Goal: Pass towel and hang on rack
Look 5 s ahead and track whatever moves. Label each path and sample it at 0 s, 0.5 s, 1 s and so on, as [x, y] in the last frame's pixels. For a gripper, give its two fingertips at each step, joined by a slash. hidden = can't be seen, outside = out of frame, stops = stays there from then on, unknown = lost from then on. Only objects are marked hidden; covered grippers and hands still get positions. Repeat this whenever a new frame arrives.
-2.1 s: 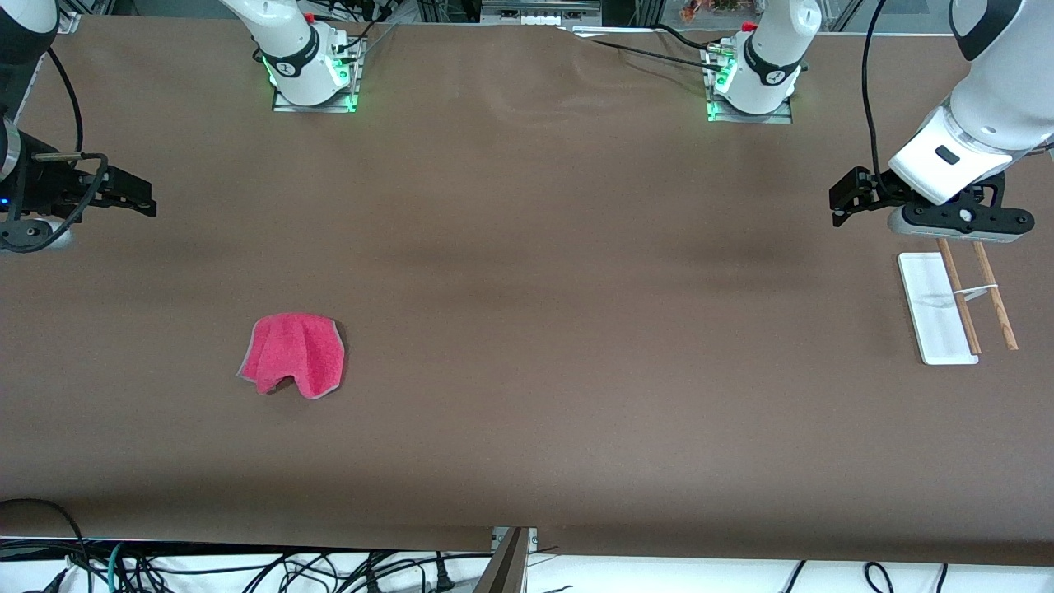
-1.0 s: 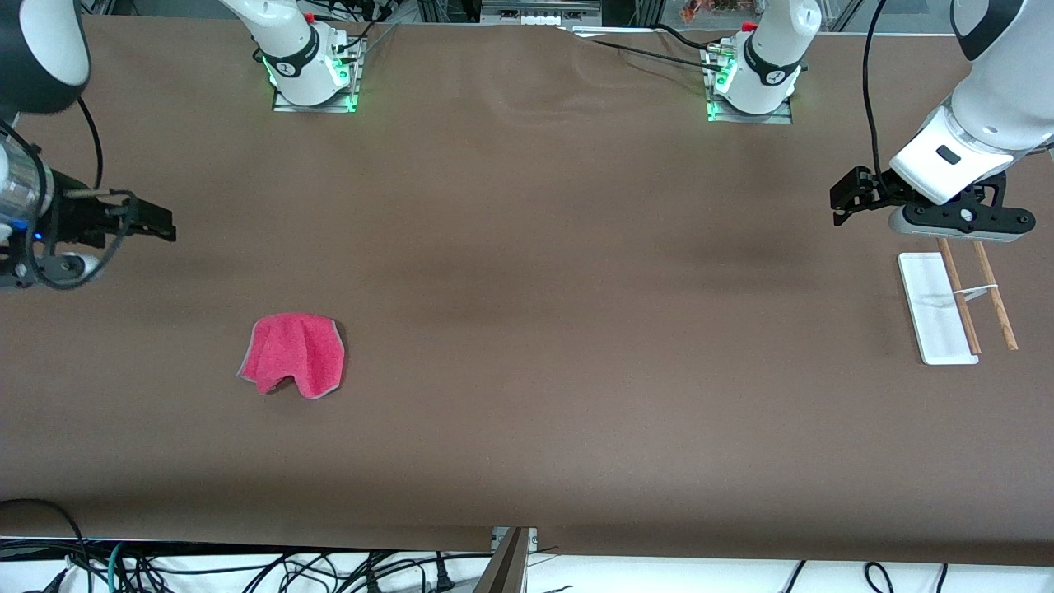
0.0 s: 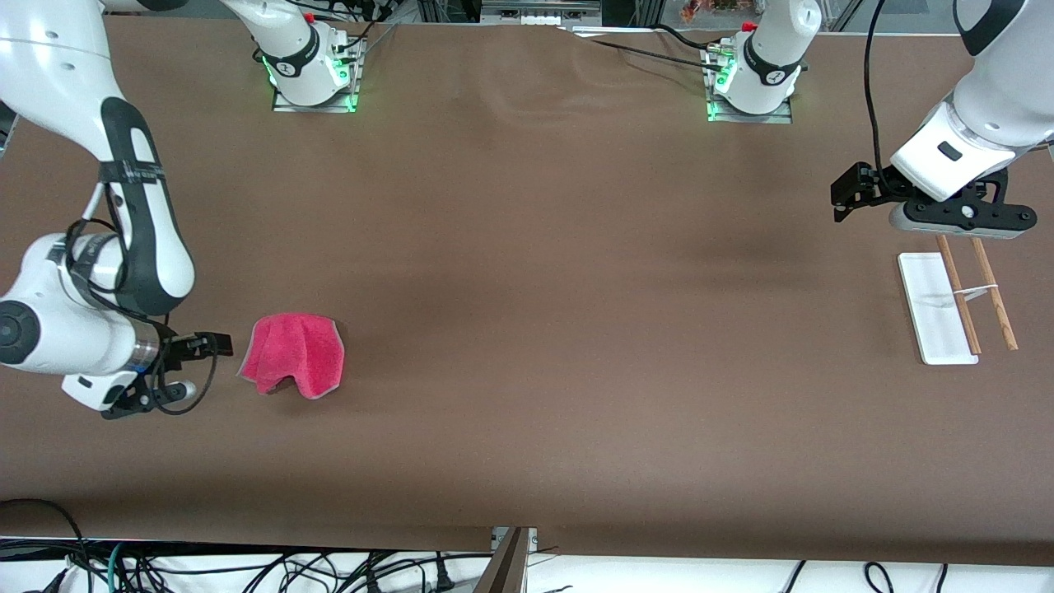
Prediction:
pink towel: [295, 354] [295, 354] [296, 354] [298, 355] [300, 355] [319, 368] [399, 362] [528, 311] [528, 309] [576, 269] [571, 272]
robot's left gripper: [839, 216]/[906, 222] [838, 215]/[906, 221] [837, 216]/[904, 222] [834, 217]/[901, 224] [821, 212]/[889, 220] [813, 209]/[880, 217] [813, 207]/[880, 215] [817, 207]/[884, 214] [824, 220]/[887, 225] [756, 231]/[805, 249] [713, 263]/[746, 296]
robot's right gripper: [180, 364]/[227, 351] [204, 378]/[247, 362] [212, 379]/[253, 363] [234, 375]/[252, 367] [249, 372]/[250, 372] [279, 367]/[279, 367] [388, 329]/[389, 328] [505, 287]/[506, 286] [552, 250]/[553, 250] [564, 235]/[565, 234] [578, 223]/[579, 222]

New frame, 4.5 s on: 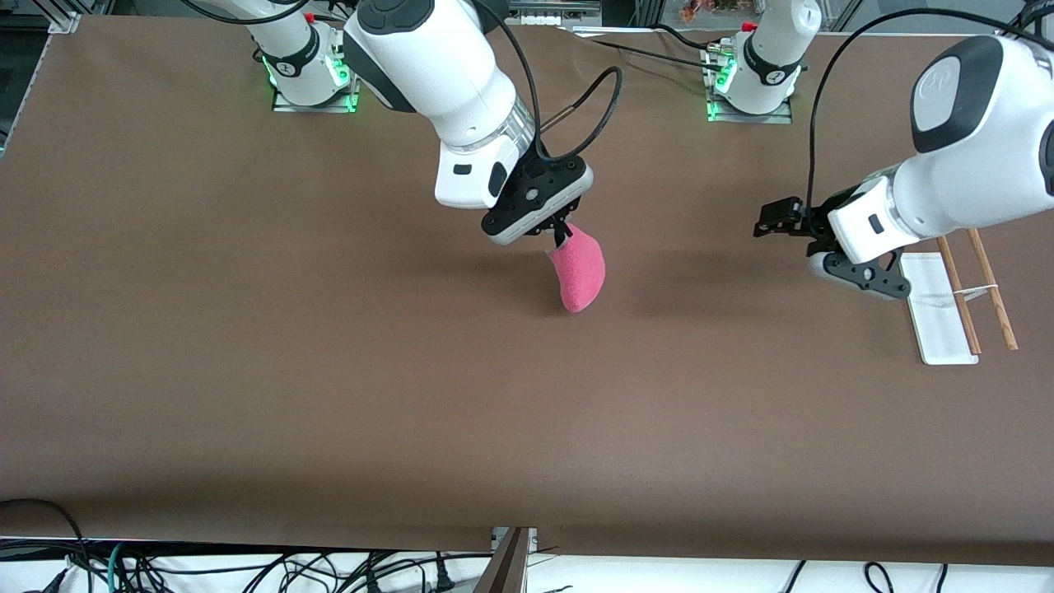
pink towel: [576, 269] [571, 272] [565, 276] [563, 276] [567, 271] [565, 272] [561, 270] [558, 267] [560, 268] [574, 275] [615, 298]
robot's left gripper: [757, 230]/[806, 248] [714, 263]/[747, 296] [671, 273]/[685, 317] [633, 279]/[641, 326] [592, 281]/[600, 327] [583, 274]/[587, 321] [558, 258]/[560, 306] [548, 267]/[548, 290] [546, 279]/[546, 280] [555, 291]/[555, 292] [610, 299]/[610, 300]
robot's right gripper: [564, 235]/[565, 234] [578, 223]/[579, 222] [578, 222]/[579, 222] [579, 219]/[580, 218] [580, 218]/[581, 217] [580, 218]/[581, 217] [580, 218]/[581, 217] [580, 218]/[581, 217] [580, 218]/[581, 217] [573, 223]/[588, 212] [542, 239]/[595, 201]

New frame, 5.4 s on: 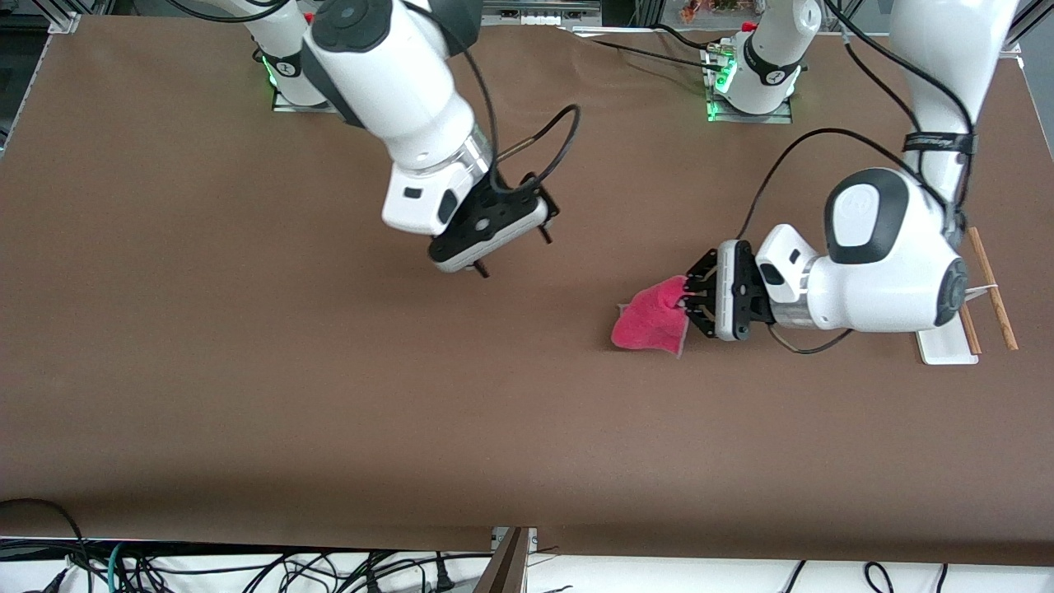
pink towel: [652, 318] [758, 318] [858, 319] [935, 307] [975, 292] [982, 293] [980, 293] [975, 293] [971, 294] stops
robot's left gripper: [668, 293]/[668, 295] [783, 294]/[783, 296] [923, 288]/[924, 290] [1016, 270]/[1017, 272] outside outside [1052, 274]/[1052, 275] [1033, 279]/[1034, 280] [1024, 273]/[1035, 291] [1047, 268]/outside outside
robot's right gripper: [486, 272]/[543, 241] [341, 284]/[406, 266] [174, 275]/[240, 278] [83, 215]/[155, 225] [60, 206]/[135, 209] [66, 205]/[139, 208] [68, 207]/[142, 209] stops

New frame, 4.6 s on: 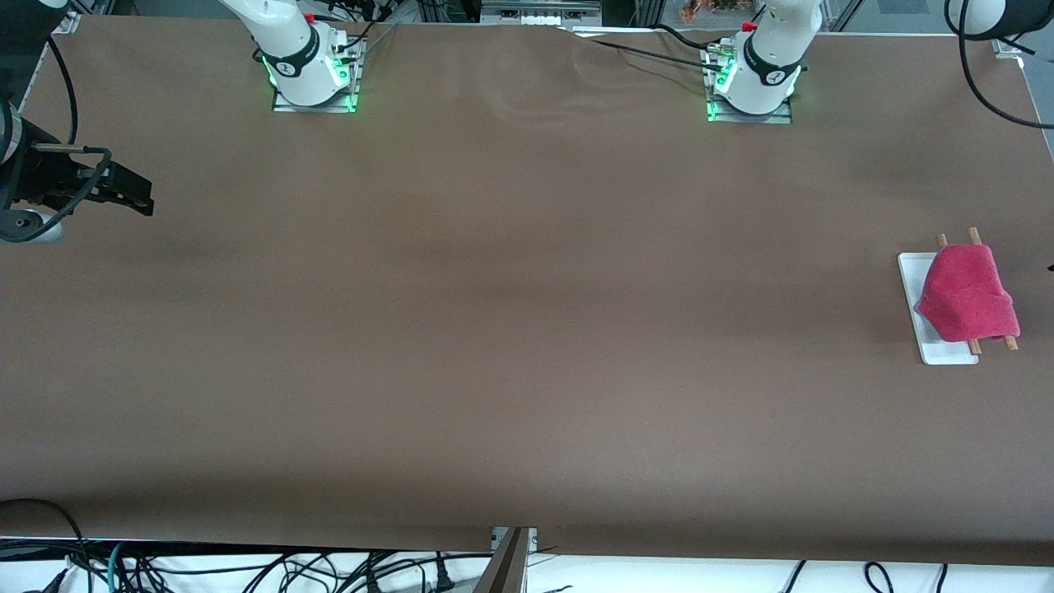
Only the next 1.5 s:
robot's left gripper: outside outside [997, 291]/[1047, 333] [886, 282]/[943, 313]

